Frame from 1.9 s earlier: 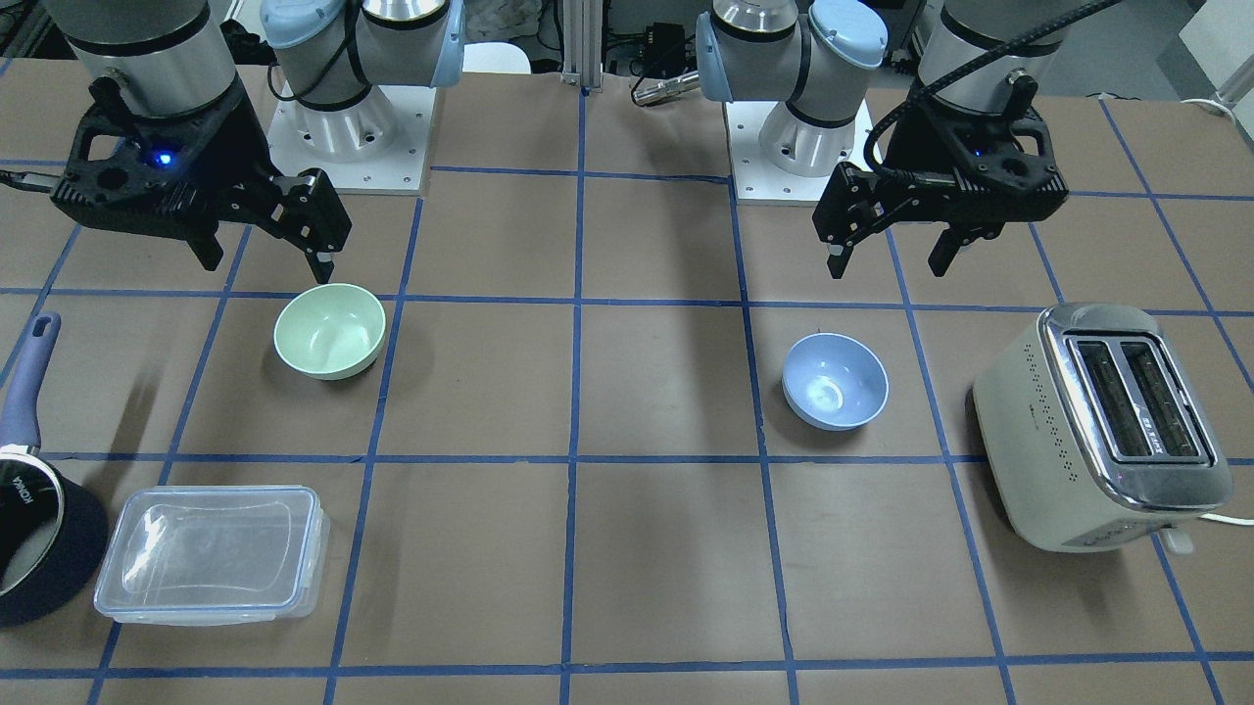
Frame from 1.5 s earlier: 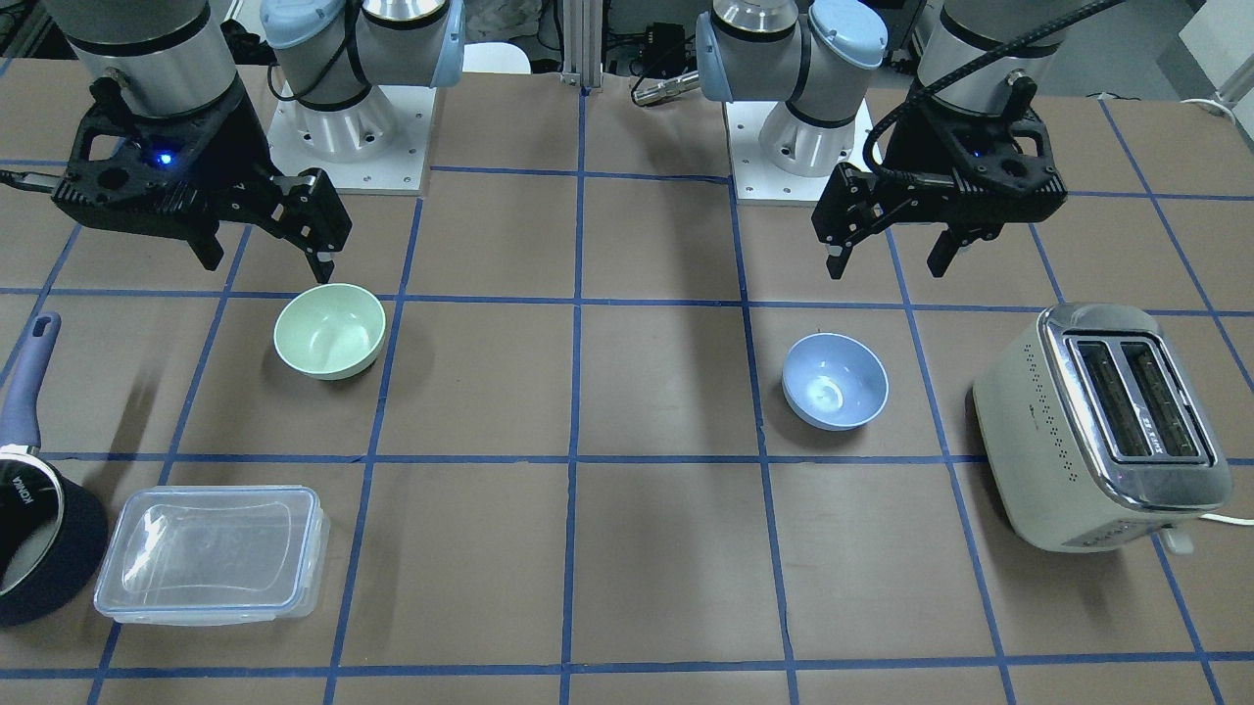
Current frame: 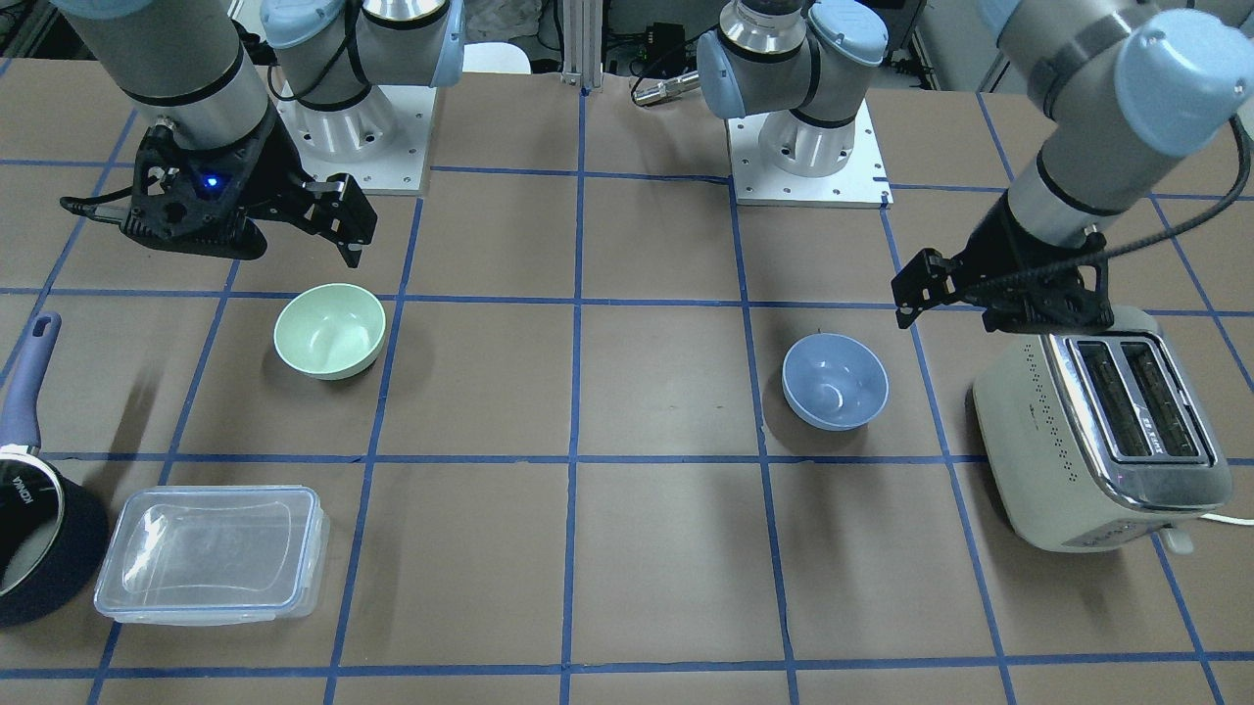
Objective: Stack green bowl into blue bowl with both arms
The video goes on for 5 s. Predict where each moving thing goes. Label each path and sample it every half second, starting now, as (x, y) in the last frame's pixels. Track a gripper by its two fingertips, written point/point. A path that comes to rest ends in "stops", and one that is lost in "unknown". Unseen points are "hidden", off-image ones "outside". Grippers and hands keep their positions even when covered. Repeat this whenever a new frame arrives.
blue bowl: (835, 382) (835, 382) (835, 382) (822, 390) (791, 404) (711, 424) (631, 444) (574, 458) stops
robot's left gripper: (979, 325)/(899, 322) (947, 380)/(880, 380) (915, 388)/(857, 387) (872, 389)/(857, 389) (831, 404)/(828, 404) (700, 438)/(696, 439) (631, 445)/(627, 446) (648, 440)/(612, 445) (799, 420)/(724, 424) (965, 295)/(873, 295) (989, 220)/(892, 219)
robot's right gripper: (352, 260)/(256, 250) (346, 261)/(246, 262) (346, 262)/(244, 263) (341, 260)/(238, 260) (338, 259)/(236, 259) (337, 259)/(234, 259) (337, 258)/(235, 258) (346, 261)/(248, 262) (391, 290)/(313, 291) (415, 316)/(349, 317) (403, 325)/(367, 326)

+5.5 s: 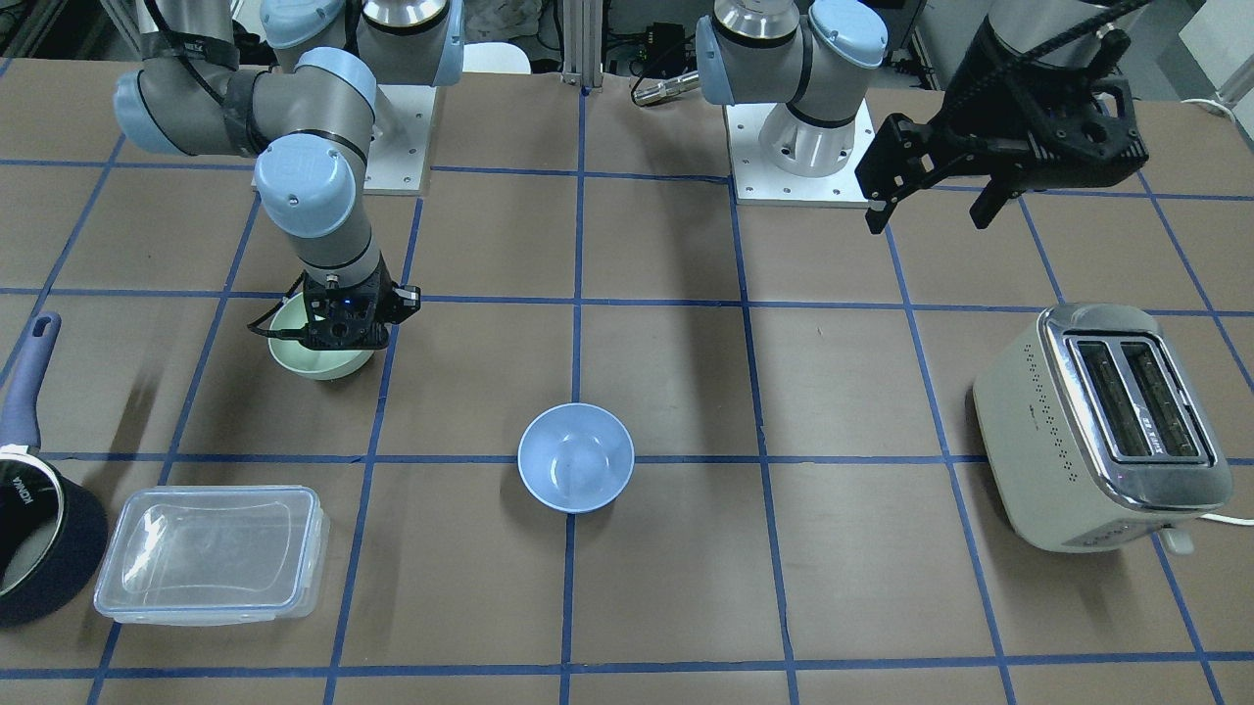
green bowl: (323, 335) (416, 371) (508, 406) (567, 433) (570, 444) (574, 449) stops
robot's left gripper: (971, 223)/(876, 227) (944, 218)/(847, 220) stops
robot's right gripper: (381, 330)/(377, 330) (433, 369)/(429, 369) (597, 417)/(593, 417) (632, 426)/(628, 426) (629, 435)/(624, 435) (641, 438)/(606, 439) (609, 390)/(525, 391) (449, 275)/(350, 279) (348, 222)/(250, 225) (336, 234)/(236, 232) (338, 235)/(239, 232)

